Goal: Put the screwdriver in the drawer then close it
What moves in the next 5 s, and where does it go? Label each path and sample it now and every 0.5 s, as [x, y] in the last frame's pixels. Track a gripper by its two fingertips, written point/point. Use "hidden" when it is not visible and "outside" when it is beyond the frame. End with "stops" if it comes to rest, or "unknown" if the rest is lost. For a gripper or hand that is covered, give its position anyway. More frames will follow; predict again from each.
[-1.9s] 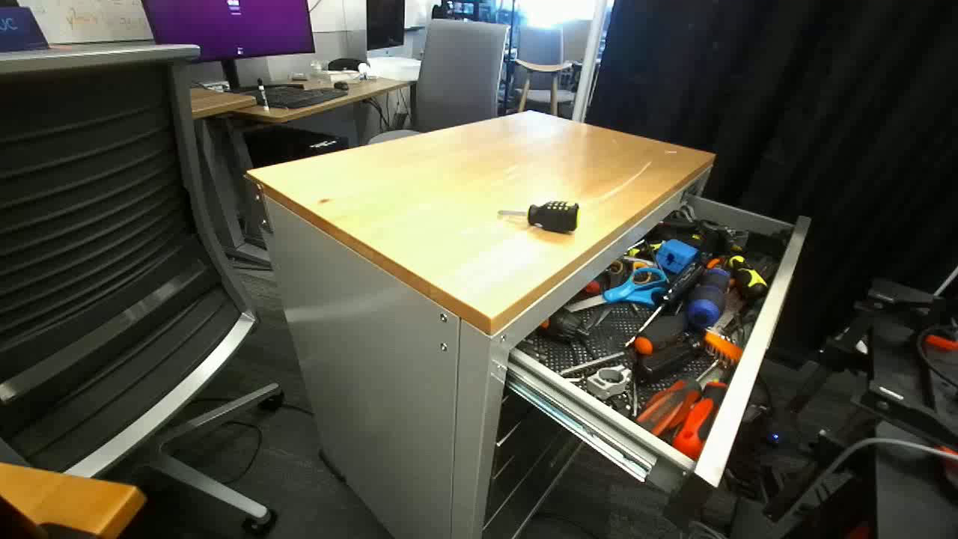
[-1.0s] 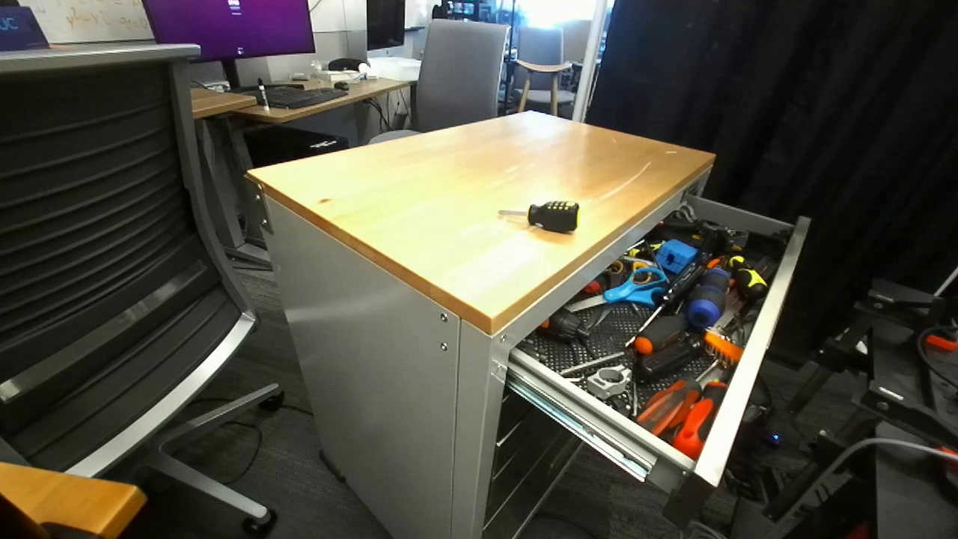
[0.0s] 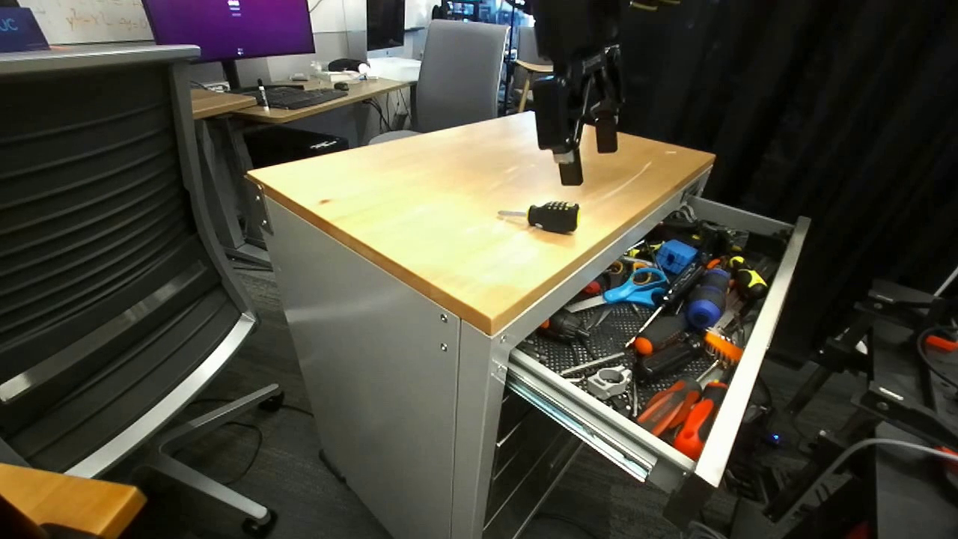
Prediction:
black and yellow stubby screwdriver: [546, 217] [546, 217] [547, 216] [562, 213] [631, 220] [683, 240] [662, 308] [639, 296] stops
gripper: [606, 151]/[575, 182] [596, 177]/[566, 213] [581, 197]/[562, 225] [576, 205]/[565, 222] [641, 185]/[631, 202] [721, 221]/[716, 241] [691, 228]/[679, 262] [764, 206]/[742, 258] [834, 262]/[815, 318] [847, 302]/[835, 351] [829, 329]/[826, 343]

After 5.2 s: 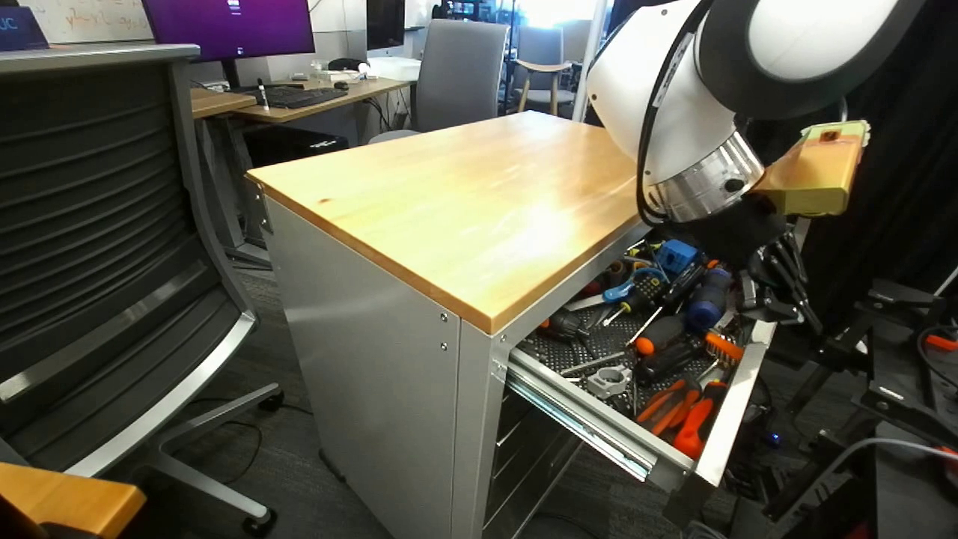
metal tool drawer: [677, 332] [677, 332] [660, 328] [642, 324] [624, 319] [608, 311] [604, 308] [599, 307] [593, 305] stops
gripper: [809, 331]/[808, 333] [808, 319]/[804, 348] [812, 378]/[809, 401] [754, 402]/[753, 403] [684, 388]/[683, 389] [616, 385]/[615, 386] [601, 381]/[599, 382] [583, 388]/[582, 389] [562, 376]/[561, 377] [564, 377]/[562, 378] [643, 362]/[623, 393]

